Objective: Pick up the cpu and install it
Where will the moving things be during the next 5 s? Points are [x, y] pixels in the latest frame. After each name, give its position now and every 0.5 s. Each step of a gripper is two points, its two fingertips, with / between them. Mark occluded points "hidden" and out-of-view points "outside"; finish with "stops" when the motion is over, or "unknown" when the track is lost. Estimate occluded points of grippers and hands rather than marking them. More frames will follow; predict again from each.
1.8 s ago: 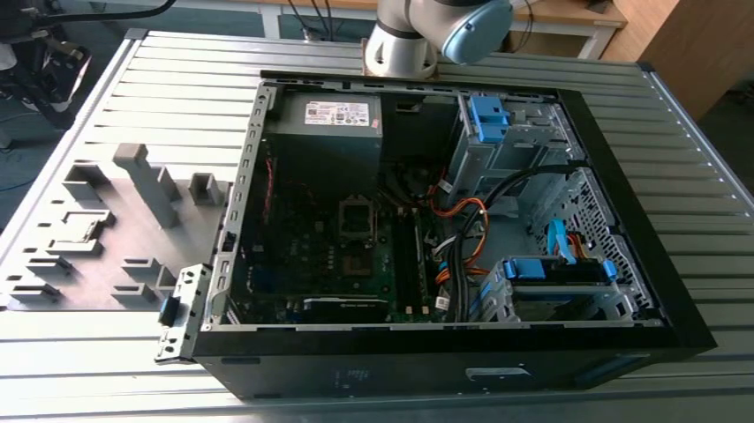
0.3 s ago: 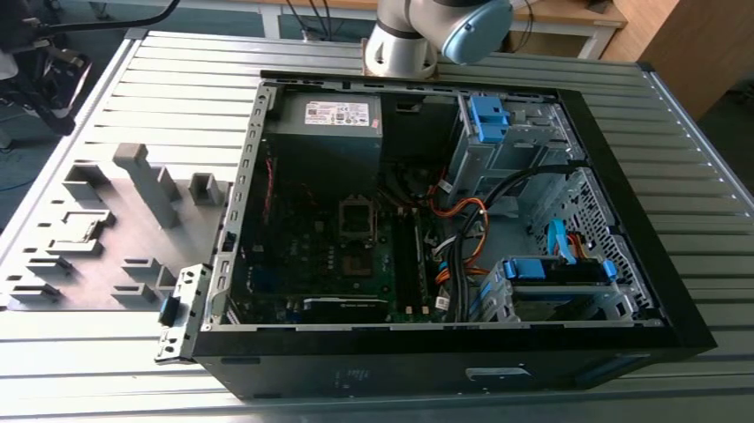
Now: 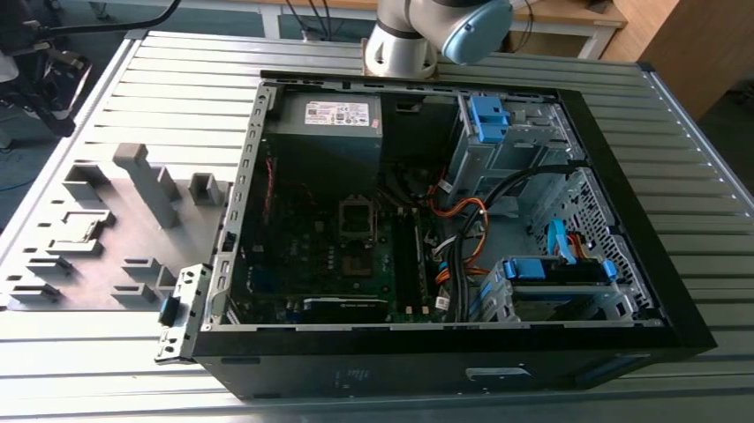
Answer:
gripper: [74, 140]/[73, 140] [74, 143]/[73, 143] [71, 145]/[71, 145] [70, 147]/[69, 147] [69, 150]/[68, 150] [67, 155]/[67, 155] [66, 160]/[65, 160] [64, 166]/[64, 166] stops

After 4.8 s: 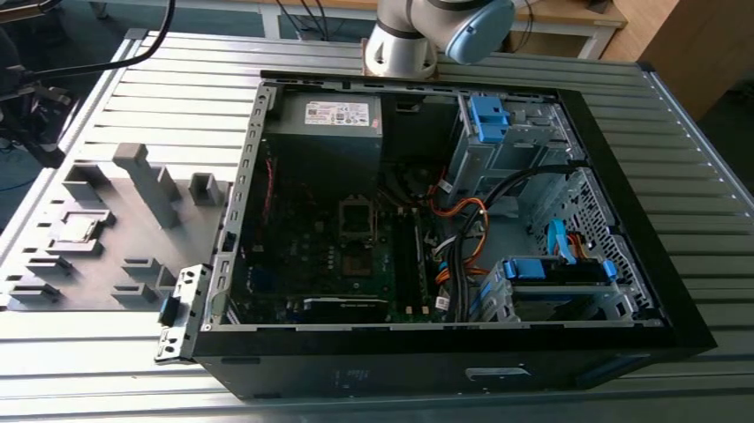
gripper: [64, 172]/[63, 172] [63, 172]/[62, 171] [62, 172]/[62, 172] [61, 172]/[61, 172] [61, 173]/[60, 173] [61, 173]/[60, 173] [61, 174]/[60, 174] [60, 177]/[60, 177] [58, 180]/[58, 180] [56, 182]/[55, 182] [54, 184]/[54, 184]

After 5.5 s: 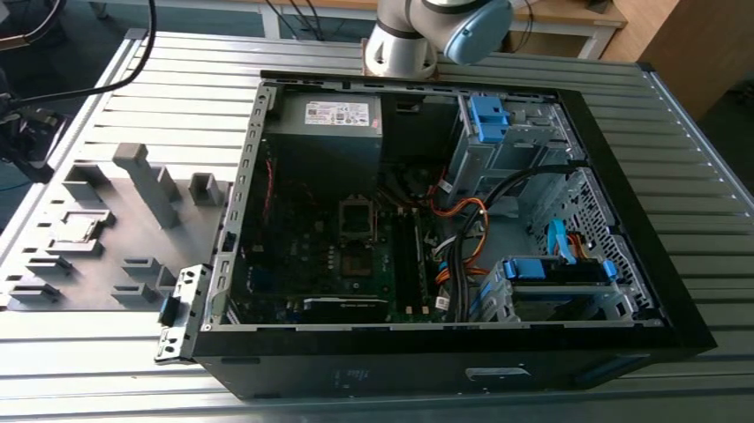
gripper: [53, 187]/[53, 186] [53, 189]/[53, 189] [54, 192]/[54, 192] [57, 195]/[56, 195] [59, 198]/[58, 198] [59, 202]/[58, 202] [56, 208]/[55, 208] [55, 212]/[54, 212] [55, 212]/[54, 212] [62, 213]/[61, 213] [66, 216]/[65, 216]

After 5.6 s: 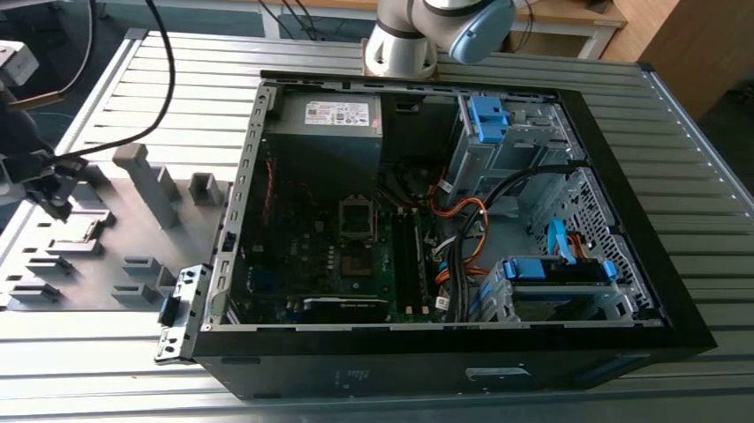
gripper: [72, 221]/[71, 221] [75, 225]/[75, 225] [78, 230]/[78, 230] [79, 231]/[79, 231] [83, 232]/[82, 232] stops

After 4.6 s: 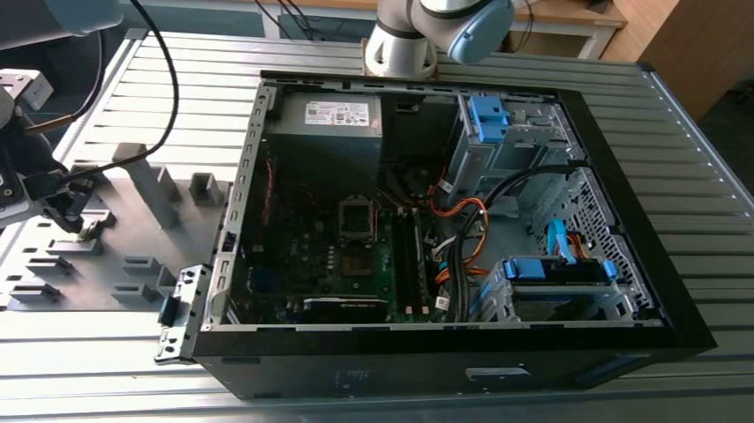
gripper: [85, 236]/[84, 236] [85, 236]/[84, 236] [92, 236]/[77, 236] [99, 235]/[69, 235] [105, 234]/[61, 234] [107, 236]/[63, 236] [109, 238]/[65, 239] stops

